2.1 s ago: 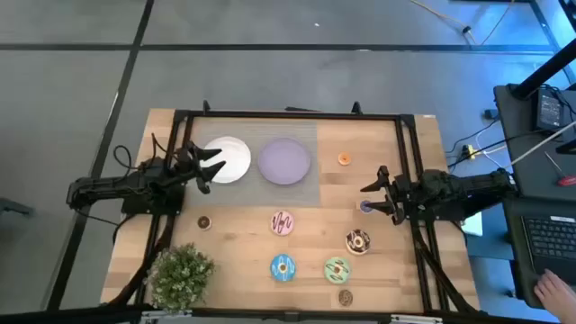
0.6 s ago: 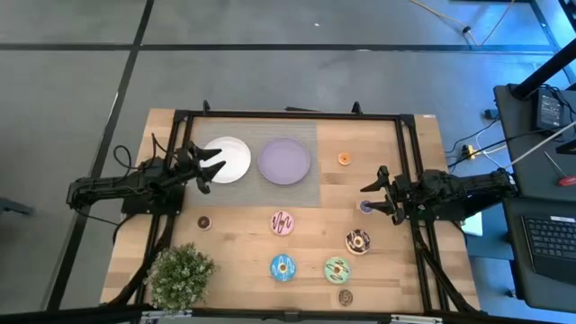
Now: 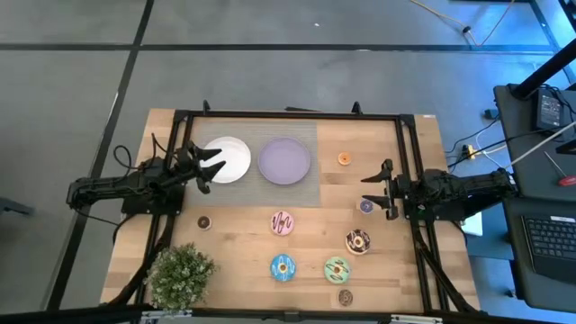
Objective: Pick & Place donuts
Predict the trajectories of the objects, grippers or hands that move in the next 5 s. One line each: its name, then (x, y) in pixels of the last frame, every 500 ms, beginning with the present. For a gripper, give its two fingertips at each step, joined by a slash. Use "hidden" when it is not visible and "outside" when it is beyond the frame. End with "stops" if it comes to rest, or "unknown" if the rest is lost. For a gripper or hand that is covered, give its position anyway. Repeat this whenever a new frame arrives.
small orange donut: (345, 158) (345, 158) (345, 158) (345, 158) (345, 158) (345, 158) (345, 158) (345, 158) (345, 158) (340, 155) (327, 148)
robot's left gripper: (222, 151)/(226, 162) (222, 151)/(226, 162) (222, 151)/(226, 161) (221, 150)/(224, 157) (225, 146)/(231, 153) (229, 143)/(236, 149) stops
robot's right gripper: (363, 196)/(361, 181) (363, 179)/(364, 167) (368, 161)/(372, 154) (370, 157)/(374, 151) (373, 152)/(377, 148) (379, 143)/(383, 138) (351, 144)/(361, 142) (346, 155)/(354, 153) (344, 159)/(351, 157) stops

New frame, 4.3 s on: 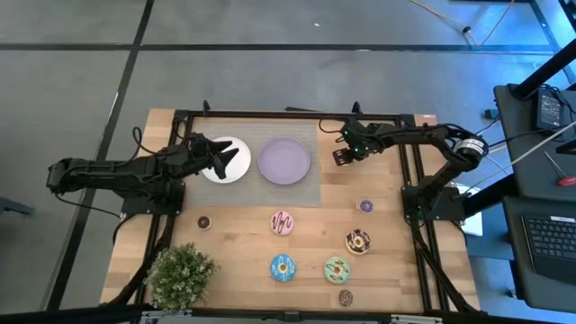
small orange donut: (345, 158) (332, 151) (319, 143) (307, 145) (294, 152) (287, 156) stops
robot's left gripper: (233, 143)/(238, 149) (233, 143)/(238, 149) (233, 143)/(238, 149) (233, 143)/(238, 149) (233, 143)/(238, 149) (233, 143)/(239, 149) (240, 150)/(246, 157) (260, 147)/(267, 155) (275, 153)/(281, 161) (281, 152)/(288, 160) (276, 149)/(284, 157)
robot's right gripper: (344, 159)/(351, 157) (346, 157)/(351, 156) (329, 148)/(332, 146) (293, 148)/(295, 145) (288, 153)/(290, 150) stops

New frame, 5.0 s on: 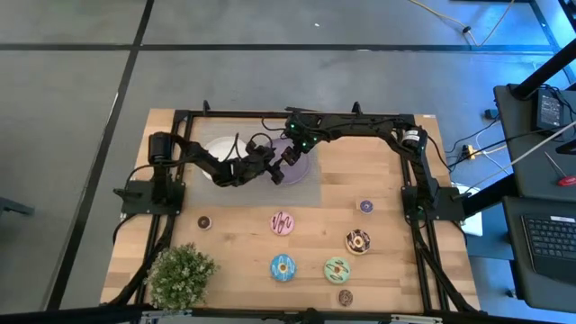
robot's left gripper: (276, 149)/(284, 157) (274, 141)/(281, 149) (268, 144)/(273, 154) (263, 135)/(268, 146) (260, 131)/(265, 141) (260, 132)/(266, 142) (260, 132)/(266, 142) (259, 130)/(265, 140) (260, 133)/(265, 142) (262, 138)/(266, 147) (261, 138)/(266, 148)
robot's right gripper: (286, 157)/(293, 151) (289, 147)/(296, 140) (326, 167)/(334, 160) (362, 199)/(373, 194) (366, 207)/(377, 203) (367, 207)/(373, 205) (366, 206)/(368, 205) (322, 168)/(324, 166) (294, 161)/(296, 160) (299, 163)/(300, 161) (298, 163)/(301, 159)

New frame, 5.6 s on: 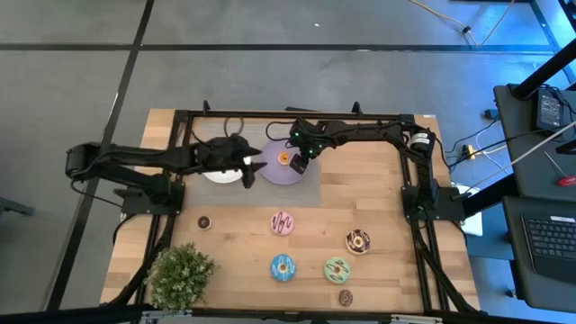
robot's left gripper: (263, 153)/(267, 163) (281, 158)/(286, 168) (281, 155)/(288, 164) (286, 155)/(292, 164) (285, 154)/(292, 162) (274, 144)/(280, 154) (261, 157)/(264, 169) (209, 201)/(218, 207) (194, 211)/(205, 216) (194, 213)/(204, 218) (192, 217)/(201, 223)
robot's right gripper: (295, 163)/(301, 155) (295, 163)/(301, 156) (293, 164)/(299, 156) (292, 163)/(299, 156) (294, 162)/(301, 156) (299, 158)/(304, 149) (305, 155)/(310, 146) stops

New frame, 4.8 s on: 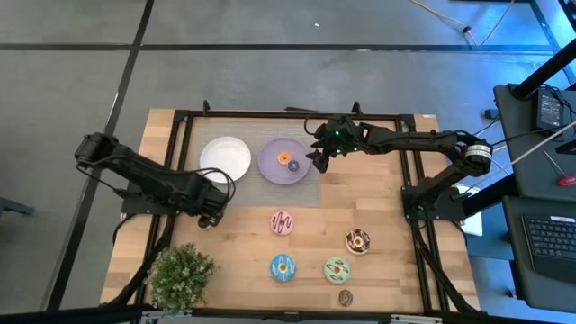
small chocolate donut: (204, 222) (206, 222) hidden hidden hidden (272, 159) stops
robot's left gripper: (193, 215)/(203, 220) (200, 219)/(207, 223) (203, 220)/(206, 222) (214, 215)/(216, 217) (255, 173)/(257, 174) (272, 159)/(274, 160) (273, 157)/(274, 158) (268, 157)/(269, 158) stops
robot's right gripper: (306, 156)/(311, 147) (306, 156)/(311, 147) (306, 156)/(311, 147) (306, 156)/(311, 147) (301, 150)/(306, 141) (292, 155)/(296, 145) (280, 169)/(282, 157) (274, 168)/(275, 156) stops

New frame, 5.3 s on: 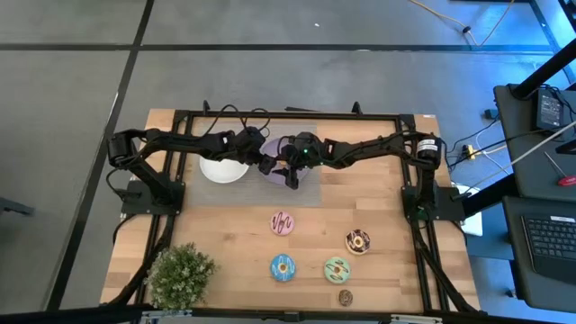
robot's left gripper: (265, 157)/(272, 162) (265, 155)/(272, 160) (267, 148)/(273, 154) (273, 168)/(276, 176) (270, 187)/(272, 196) (271, 200)/(276, 209) (278, 206)/(283, 216) (276, 209)/(281, 218) (274, 209)/(280, 219) (273, 214)/(279, 223) (275, 216)/(277, 220)
robot's right gripper: (272, 171)/(274, 160) (274, 170)/(276, 159) (290, 162)/(292, 150) (328, 169)/(333, 158) (331, 178)/(336, 166) (339, 187)/(343, 176) stops

